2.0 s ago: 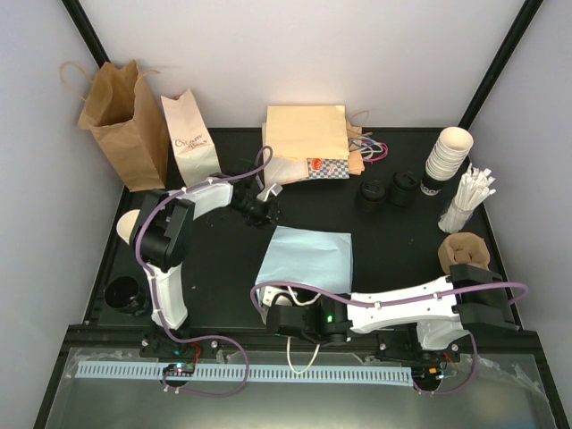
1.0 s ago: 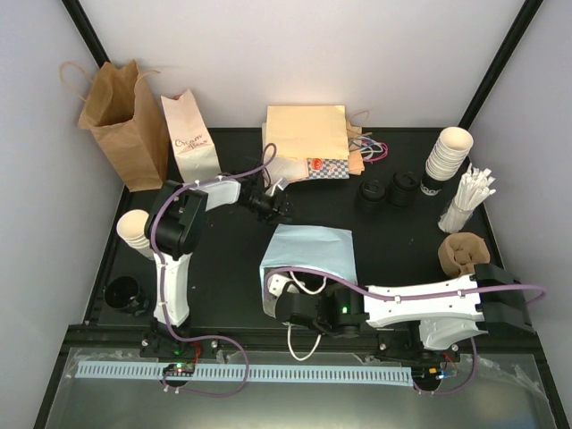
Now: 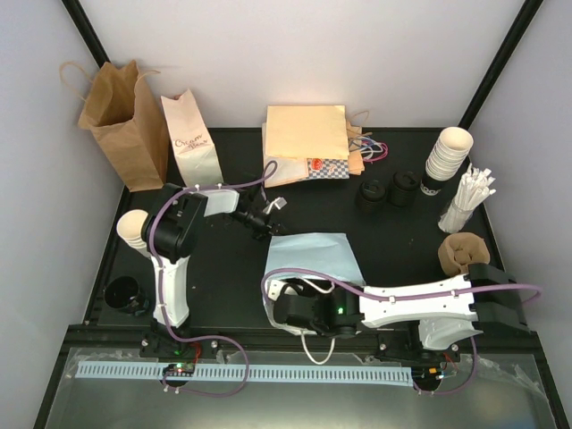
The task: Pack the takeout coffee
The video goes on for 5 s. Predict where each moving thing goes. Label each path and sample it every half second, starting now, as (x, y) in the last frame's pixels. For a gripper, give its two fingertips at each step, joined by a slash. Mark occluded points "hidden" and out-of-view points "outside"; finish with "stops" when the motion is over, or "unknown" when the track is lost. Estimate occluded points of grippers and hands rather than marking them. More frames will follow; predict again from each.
light blue paper bag: (313, 282) (310, 286) (308, 288) (307, 288) (306, 288) (303, 289) (300, 292) (296, 295) (293, 298) stops
robot's right gripper: (291, 288)/(299, 264) (290, 289)/(297, 265) (289, 289)/(296, 266) (288, 290)/(294, 267) (288, 288)/(294, 265) (285, 289)/(292, 265) (281, 290)/(288, 266) (278, 293)/(283, 270) (276, 297)/(280, 275) stops

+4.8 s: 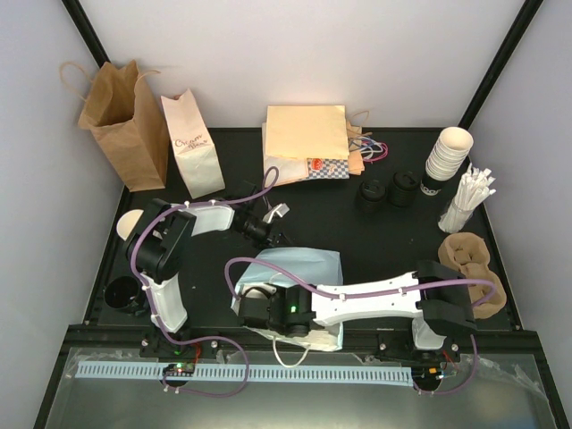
light blue paper bag: (290, 298) (290, 295) (290, 291) (289, 282) (287, 273) (286, 274) (284, 278) (284, 276) (286, 267) (285, 269) (282, 278)
robot's right gripper: (272, 296)/(281, 271) (273, 296)/(282, 272) (272, 291)/(282, 266) (271, 281)/(283, 258) (269, 280)/(280, 257) (268, 277)/(280, 255) (267, 278)/(279, 256) (266, 282)/(278, 259) (267, 276)/(279, 254) (265, 277)/(278, 255) (264, 281)/(277, 258)

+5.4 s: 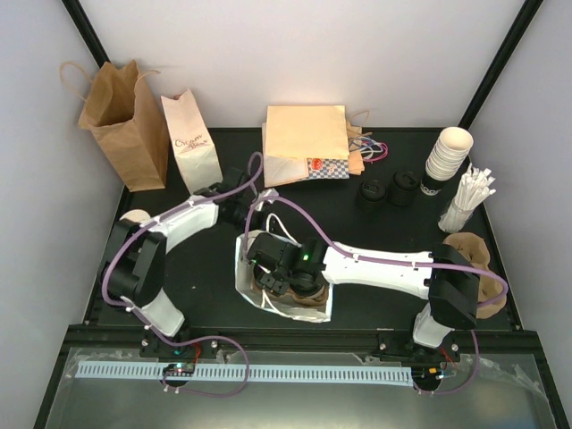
light blue paper bag: (282, 279) (282, 279) (282, 278) (282, 277) (285, 274) (289, 271) (289, 265) (285, 258) (280, 261) (276, 265) (274, 263)
black lidded coffee cup: (269, 272) (269, 272) (269, 272) (269, 272) (273, 270) (277, 268) (276, 263) (267, 254) (268, 250) (270, 247) (271, 242)
black lidded coffee cup: (307, 281) (307, 281) (307, 281) (307, 281) (311, 279) (315, 277) (314, 273) (307, 266) (304, 266) (301, 267) (297, 265)
robot's left gripper: (280, 235)/(286, 234) (241, 213)/(256, 213) (213, 251)/(228, 251) (225, 277)/(243, 278) (233, 271)/(242, 271) (237, 266)/(238, 266) (237, 260)/(237, 261) (236, 253)/(236, 253) (233, 250)/(233, 250) (230, 247)/(230, 247) (224, 243)/(224, 243)
robot's right gripper: (265, 281)/(278, 258) (265, 281)/(278, 258) (265, 280)/(277, 258) (264, 280)/(277, 257) (265, 280)/(277, 257) (272, 280)/(288, 250) (277, 278)/(294, 244) (272, 268)/(292, 231) (275, 257)/(297, 219) (299, 243)/(326, 211) (314, 237)/(346, 215)

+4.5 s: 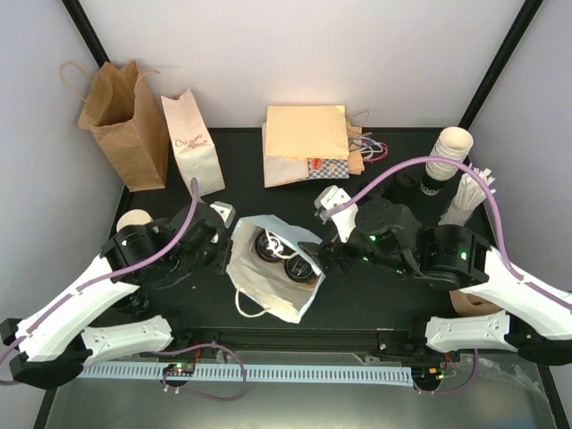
light blue paper bag: (275, 265) (274, 263) (272, 241) (270, 224) stops
black lidded coffee cup: (270, 247) (271, 241) (268, 231) (265, 223) stops
black lidded coffee cup: (300, 267) (297, 265) (293, 251) (290, 240) stops
robot's left gripper: (229, 247)/(229, 247) (224, 242)/(225, 242) (229, 200)/(229, 200) (225, 188)/(246, 187) (194, 174)/(227, 175) (142, 202)/(172, 195) (142, 226)/(169, 215) (173, 239)/(194, 228) (193, 242)/(211, 233) (206, 237)/(224, 229) (203, 229)/(222, 226)
robot's right gripper: (300, 243)/(327, 212) (316, 236)/(348, 215) (323, 241)/(355, 227) (326, 241)/(358, 230) (326, 237)/(357, 224) (316, 221)/(347, 205) (330, 226)/(362, 209) (314, 230)/(343, 209) (318, 217)/(350, 199) (373, 191)/(405, 189) (459, 185)/(473, 192)

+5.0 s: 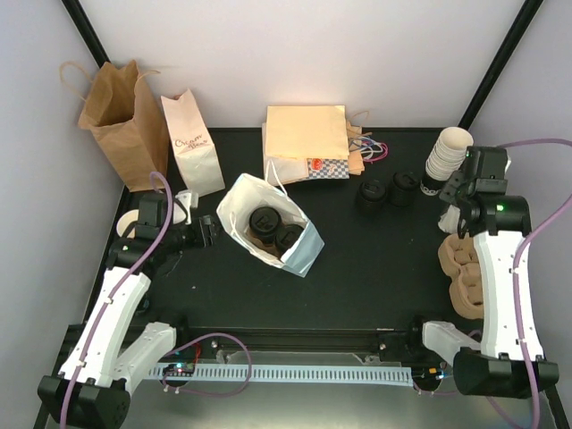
white wrapped straw: (463, 197) (463, 197) (463, 197) (462, 195) (462, 192) (462, 187) (436, 174) (367, 163) (331, 173) (311, 187) (299, 190)
robot's left gripper: (203, 229)/(222, 226) (201, 228)/(221, 227) (200, 229)/(220, 228) (200, 229)/(220, 228) (200, 229)/(220, 229) (200, 229)/(220, 229) (200, 230)/(220, 229) (201, 230)/(221, 229) (202, 231)/(221, 230) (208, 231)/(226, 228) (222, 228)/(237, 222)
robot's right gripper: (458, 185)/(473, 192) (475, 177)/(483, 182) (470, 179)/(478, 183) (472, 186)/(472, 186) (486, 170)/(486, 170) (498, 161)/(498, 161) (468, 154)/(468, 154) (401, 153)/(401, 153) (364, 175)/(364, 175) (345, 181)/(345, 181) (333, 179)/(333, 179)

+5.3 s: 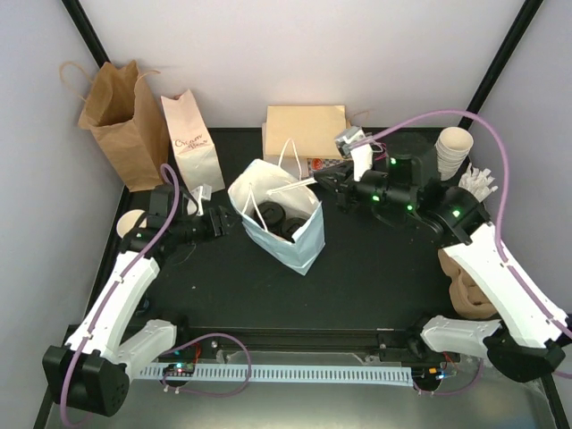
white wrapped straw: (291, 187) (292, 212) stops
robot's left gripper: (227, 226)/(241, 219) (228, 223)/(242, 219) (225, 219)/(241, 220) (226, 214)/(242, 216) (228, 214)/(244, 218) stops
robot's right gripper: (316, 175)/(316, 175) (311, 176)/(332, 163) (384, 157)/(409, 155) (447, 166)/(469, 176) (464, 176)/(473, 181) (469, 179)/(478, 184) (465, 178)/(473, 182) (470, 177)/(471, 177) (486, 165)/(487, 165) (502, 157)/(502, 157) (500, 147)/(500, 147)

